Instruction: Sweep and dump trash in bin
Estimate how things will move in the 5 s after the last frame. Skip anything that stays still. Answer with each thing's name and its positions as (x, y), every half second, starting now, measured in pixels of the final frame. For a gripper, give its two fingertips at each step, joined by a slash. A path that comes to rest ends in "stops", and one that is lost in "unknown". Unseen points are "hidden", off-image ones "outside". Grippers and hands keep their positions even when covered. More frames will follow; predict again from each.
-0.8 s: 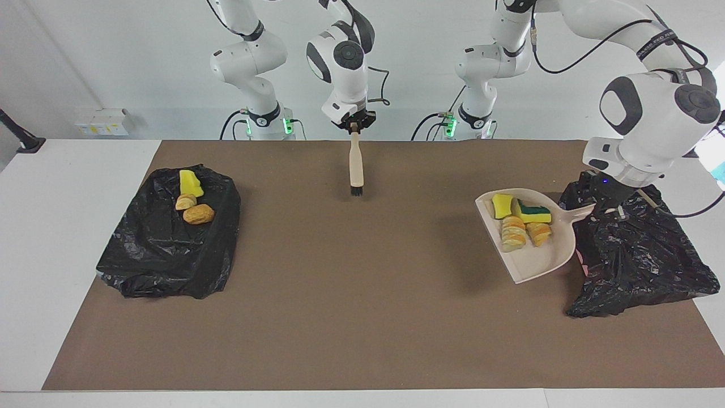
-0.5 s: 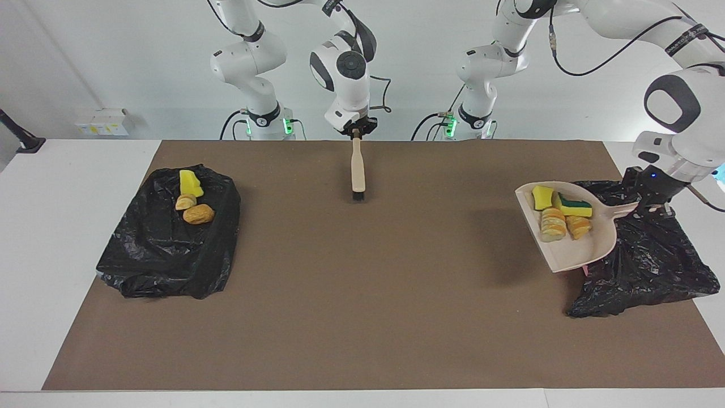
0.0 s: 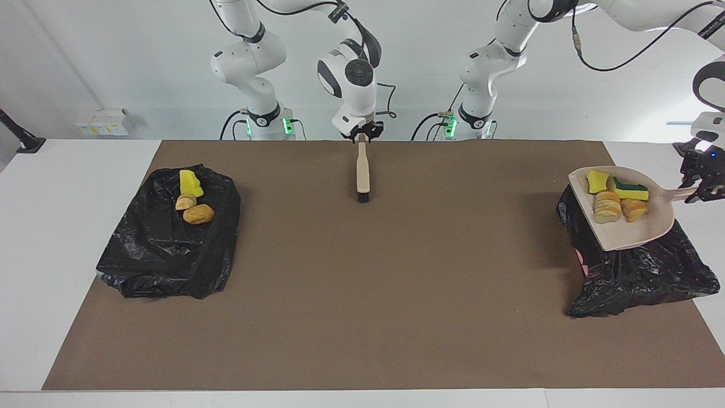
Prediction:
beige dustpan: (625, 206) (659, 206) (675, 205) (695, 195) (657, 209) (579, 231) (538, 240) (465, 240) (399, 243) (367, 262) (366, 268)
yellow sponge piece: (597, 181) (631, 183) (609, 197) (599, 205) (599, 205) hidden (599, 205) stops
yellow and green sponge: (629, 188) (660, 188) (616, 214) (618, 205) hidden (618, 205) stops
striped bread piece: (607, 207) (638, 210) (604, 235) (603, 233) (603, 233) hidden (603, 233) stops
golden bread piece: (633, 209) (669, 207) (623, 231) (617, 230) (617, 230) hidden (617, 230) stops
robot's left gripper: (710, 186)/(717, 196) outside outside outside (683, 164)/(695, 171) (602, 178)/(615, 183) (543, 186)/(555, 189) (470, 179)/(482, 181) (393, 199)/(403, 200) (363, 215)/(373, 216) (362, 223)/(372, 223)
robot's right gripper: (353, 140)/(375, 139) (348, 136)/(376, 133) (306, 152)/(337, 142) (238, 170)/(271, 161) (204, 169)/(240, 161) (160, 160)/(200, 157) (156, 150)/(196, 150) (149, 146)/(189, 147) (141, 142)/(183, 144) (142, 134)/(184, 135) (147, 135)/(189, 135)

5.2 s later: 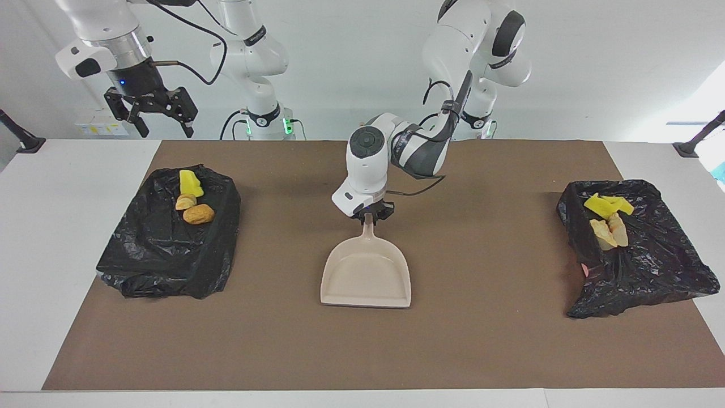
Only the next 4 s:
robot's left gripper: (363, 223)/(373, 223) (362, 221)/(392, 221) (398, 227)/(431, 223) (465, 235)/(500, 231) (527, 217)/(565, 218) (573, 191)/(612, 191) (573, 177)/(612, 177) (569, 156)/(608, 157) (569, 157)/(608, 157)

